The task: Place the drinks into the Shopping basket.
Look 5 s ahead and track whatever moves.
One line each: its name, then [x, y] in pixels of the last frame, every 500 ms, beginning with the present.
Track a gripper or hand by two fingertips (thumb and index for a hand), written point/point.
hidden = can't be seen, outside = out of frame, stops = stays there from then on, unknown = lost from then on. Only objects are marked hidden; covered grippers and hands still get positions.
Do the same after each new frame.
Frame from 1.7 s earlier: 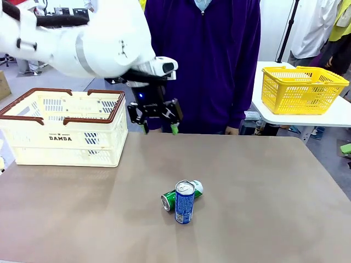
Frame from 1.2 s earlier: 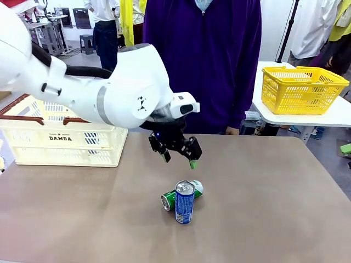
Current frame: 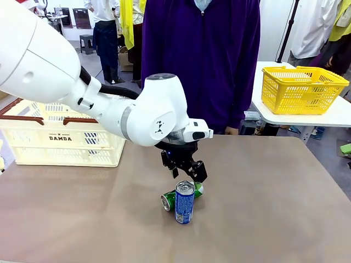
green soda can: [182, 196] [182, 196] [182, 196] [182, 196] [182, 196] [176, 184] [166, 165] [140, 133] [75, 100] [27, 96] [34, 93]
green soda can: hidden hidden hidden hidden hidden hidden hidden [309, 65] [247, 95] [204, 104] [201, 94]
hand on the left: outside outside outside outside outside outside outside outside [176, 126]/[174, 132] [192, 108]/[195, 115] [197, 94]/[204, 105]
hand on the right: [225, 135]/[229, 140] [225, 135]/[229, 140] [225, 135]/[229, 140] [225, 133]/[229, 138] [288, 95]/[294, 97] [318, 70]/[325, 71] [326, 54]/[333, 55] [306, 56]/[316, 60] [244, 84]/[252, 94] [203, 94]/[204, 107] [201, 84]/[198, 96]
robot's left gripper: [198, 187]/[177, 176] [198, 195]/[178, 181] [199, 200]/[180, 185] [198, 202]/[179, 188] [195, 201]/[182, 190] [194, 200]/[183, 191] [186, 187]/[175, 178] [165, 140]/[152, 135] [95, 90]/[74, 92] [55, 96]/[32, 98] [35, 76]/[13, 78]

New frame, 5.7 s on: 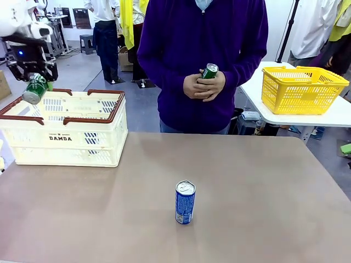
green soda can: [36, 89] [37, 90] [47, 110] [52, 124] [56, 138] [70, 145] [80, 146] [86, 146] stops
green soda can: [208, 76] [215, 81] [221, 84] [222, 85] [212, 84] [202, 83] stops
hand on the left: [202, 76]/[208, 87] [208, 78]/[214, 90] [214, 80]/[220, 93] [216, 80]/[221, 94] [206, 80]/[211, 94] [197, 79]/[202, 93] stops
hand on the right: [202, 71]/[197, 81] [207, 75]/[204, 84] [214, 78]/[210, 88] [215, 78]/[211, 88] [206, 78]/[202, 88] [195, 77]/[192, 87] stops
robot's left gripper: [49, 88]/[34, 88] [50, 90]/[34, 89] [59, 109]/[45, 108] [62, 127]/[49, 125] [65, 129]/[49, 128] [66, 118]/[43, 117] [32, 60]/[5, 66] outside outside outside outside

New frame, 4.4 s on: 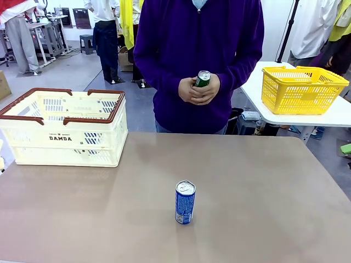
green soda can: [201, 83] [200, 83] [202, 84] [203, 87] [191, 110] [159, 148] [141, 163] [140, 161] stops
hand on the left: [196, 79]/[202, 94] [195, 79]/[201, 94] [196, 80]/[202, 95] [197, 82]/[201, 97] [193, 111]/[190, 126] [169, 154]/[157, 163] [154, 170]/[138, 175] [153, 164]/[138, 168] [153, 141]/[138, 141] [132, 134]/[131, 141] outside
hand on the right: [195, 78]/[192, 88] [194, 78]/[191, 88] [195, 79]/[192, 89] [196, 81]/[194, 93] [207, 111]/[210, 119] [223, 132]/[229, 135] [226, 133]/[230, 136] [219, 133]/[224, 136] [210, 133]/[214, 137] [202, 133]/[207, 139] [204, 135]/[208, 140]
robot's left gripper: outside outside [80, 70]/[58, 79] [126, 132]/[107, 134] [123, 122]/[103, 127] [182, 161]/[145, 163] [101, 128]/[68, 137] outside outside [63, 135]/[25, 155] [193, 153]/[158, 162]

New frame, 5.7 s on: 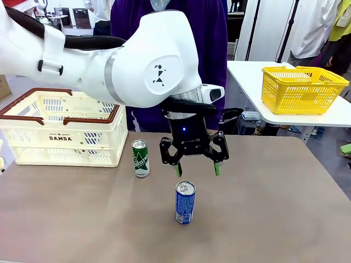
blue soda can: [185, 202] [185, 202] [185, 202] [185, 202] [185, 202] [181, 193] [174, 178] [166, 162] [137, 127] [101, 86] [93, 82]
hand on the right: [206, 136]/[210, 141] [211, 136]/[215, 141] [217, 135]/[221, 140] [224, 135]/[228, 140] [234, 136]/[238, 142] outside outside outside outside [225, 138]/[229, 143] [225, 137]/[229, 143]
robot's left gripper: [217, 171]/[182, 173] [200, 183]/[166, 181] [201, 194]/[169, 193] [199, 201]/[168, 198] [197, 201]/[172, 198] [195, 201]/[177, 199] [198, 174]/[176, 171] [178, 155]/[152, 152] [181, 156]/[157, 154] [118, 82]/[99, 85] [92, 77]/[74, 81]

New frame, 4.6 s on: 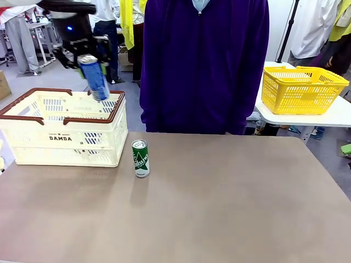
blue soda can: [94, 78] [93, 83] [93, 87] [98, 103] [99, 111] [98, 113] [96, 114] [97, 125] [97, 139] [98, 145] [98, 145]
hand on the right: [225, 138]/[229, 143] [225, 137]/[229, 143] [225, 137]/[229, 143] [225, 137]/[229, 142] [223, 137]/[227, 142] [220, 137]/[224, 142] [217, 137]/[221, 142] [216, 137]/[220, 143] [215, 137]/[219, 143] [215, 138]/[219, 143] [219, 137]/[222, 143]
robot's left gripper: [105, 75]/[87, 78] [93, 78]/[75, 81] [98, 82]/[82, 84] [106, 105]/[92, 106] [110, 115]/[96, 117] [111, 115]/[96, 117] [106, 114]/[92, 117] [107, 116]/[93, 119] [110, 116]/[91, 120] [110, 111]/[87, 115] [96, 68]/[72, 77]

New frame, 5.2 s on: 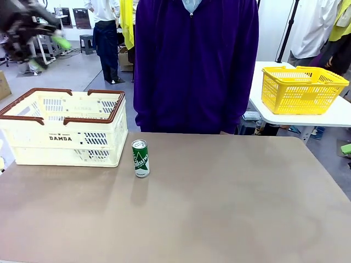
hand on the left: outside outside outside [166, 140]/[162, 146] [170, 139]/[166, 146] [175, 140]/[171, 146] [177, 139]/[173, 146] [178, 139]/[174, 146] [178, 139]/[174, 146] [177, 139]/[172, 146] outside
hand on the right: [220, 137]/[224, 142] [223, 137]/[227, 142] [227, 136]/[231, 142] [229, 137]/[233, 142] [231, 138]/[235, 143] outside outside outside outside outside outside
robot's left gripper: [70, 51]/[50, 68] outside outside outside [79, 90]/[63, 112] [132, 123]/[103, 130] [136, 124]/[107, 130] [152, 142]/[124, 144] [155, 149]/[129, 148] [151, 151]/[126, 150] [151, 152]/[127, 152]

